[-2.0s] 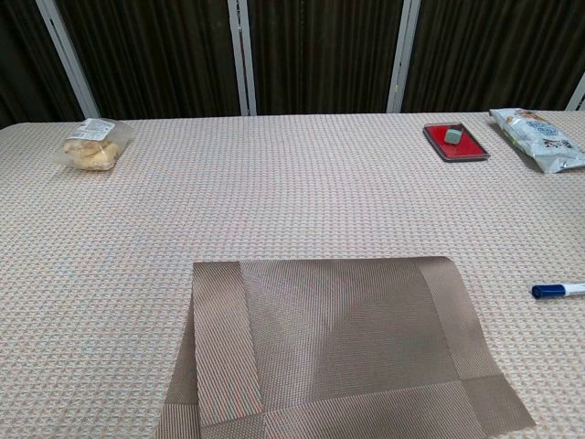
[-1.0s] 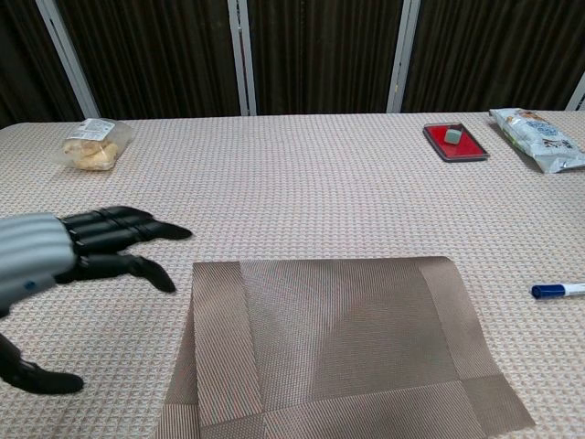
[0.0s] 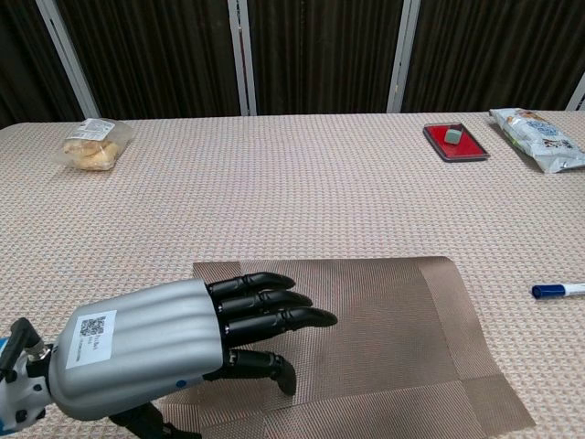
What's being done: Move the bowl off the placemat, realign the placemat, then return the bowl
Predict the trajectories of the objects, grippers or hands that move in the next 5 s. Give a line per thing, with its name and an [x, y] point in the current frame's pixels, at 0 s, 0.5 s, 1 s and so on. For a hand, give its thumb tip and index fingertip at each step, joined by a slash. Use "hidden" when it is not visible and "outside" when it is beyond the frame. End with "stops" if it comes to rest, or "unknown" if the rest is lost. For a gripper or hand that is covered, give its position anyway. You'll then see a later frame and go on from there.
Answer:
brown woven placemat: [335, 355] [334, 350] [331, 333] [320, 299] [317, 304] stops
beige bowl: hidden hidden [259, 350] [259, 350] [259, 350] [259, 350] [260, 345] [264, 320] [166, 194] [20, 158] [16, 212]
left robot hand: [205, 437]/[290, 392] [229, 405]/[285, 376] [254, 322]/[274, 291] [214, 207]/[223, 144] [156, 188]/[186, 112] [147, 345]/[196, 289] [189, 375]/[230, 335] [220, 359]/[221, 348] [135, 232]/[135, 220] [0, 187]/[0, 171] [13, 211]/[0, 169]

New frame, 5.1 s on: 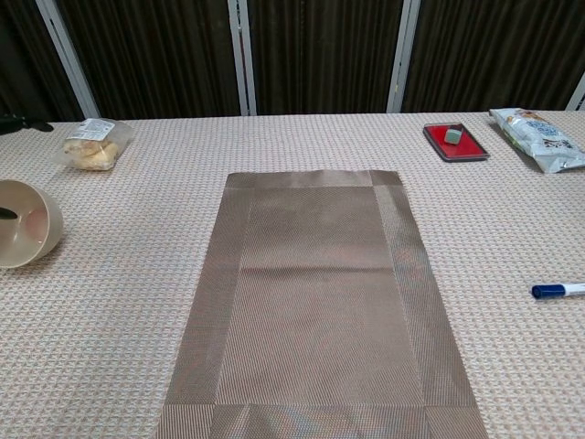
beige bowl: [15, 223] [39, 209] stops
right robot hand: outside outside outside [563, 392]/[450, 303] [487, 437]/[382, 394] [463, 437]/[371, 410] [469, 437]/[386, 409] [452, 437]/[375, 407] [439, 437]/[340, 373] [422, 410]/[390, 398] [433, 373]/[422, 379]

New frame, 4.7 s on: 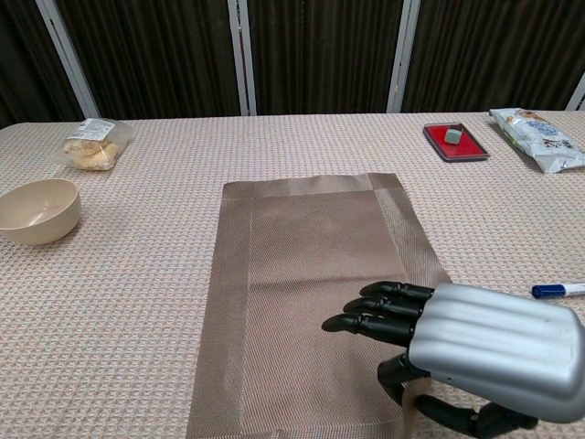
brown woven placemat: [321, 308] [332, 299] [357, 279] [394, 236] [403, 210] [398, 214] stops
left robot hand: outside outside outside outside outside outside [119, 215]/[167, 141] [191, 223]/[219, 180] [220, 225]/[242, 185] [239, 227]/[259, 191] [243, 222]/[261, 191]
right robot hand: [417, 402]/[404, 405] [444, 355]/[434, 361] [479, 282]/[471, 288] [513, 187]/[503, 189] [544, 143]/[504, 107] [581, 138]/[498, 48] outside outside outside outside outside

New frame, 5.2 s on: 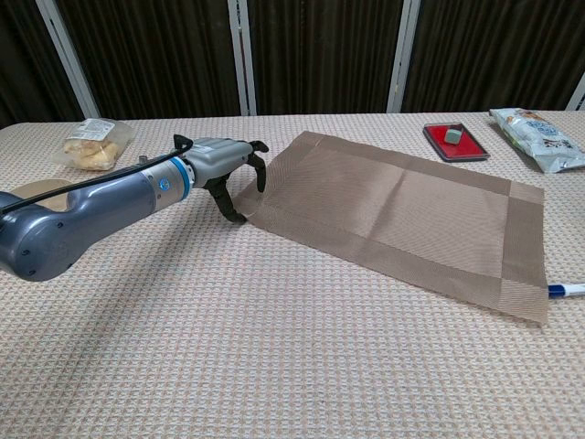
brown woven placemat: [399, 214] [399, 214] [399, 215] [391, 225] [362, 246] [309, 275] [280, 291] [264, 302] stops
left robot hand: [245, 219]/[261, 190] [247, 208]/[260, 191] [252, 213]/[253, 206] [245, 222]/[245, 215] [209, 256]/[208, 248] [139, 310]/[140, 301] [100, 342]/[101, 333] [56, 380]/[143, 281] [9, 275]/[85, 179] [0, 240]/[14, 178] [0, 247]/[4, 211]

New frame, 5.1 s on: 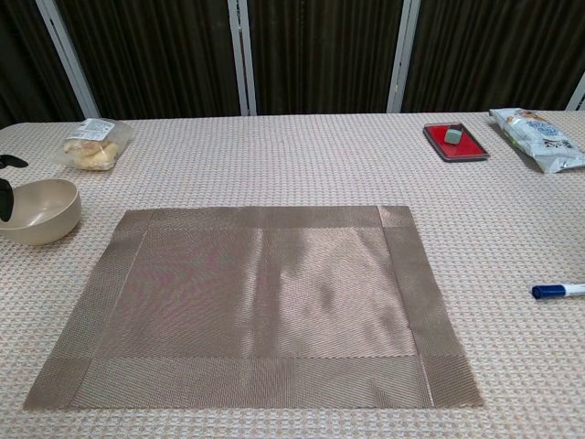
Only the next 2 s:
beige bowl: [36, 211] [40, 207] [90, 198] [207, 217] [249, 245]
left robot hand: [0, 249]/[5, 219] [12, 228]/[21, 209] [60, 209]/[68, 192] [173, 232]/[183, 213] [218, 276]/[227, 262]

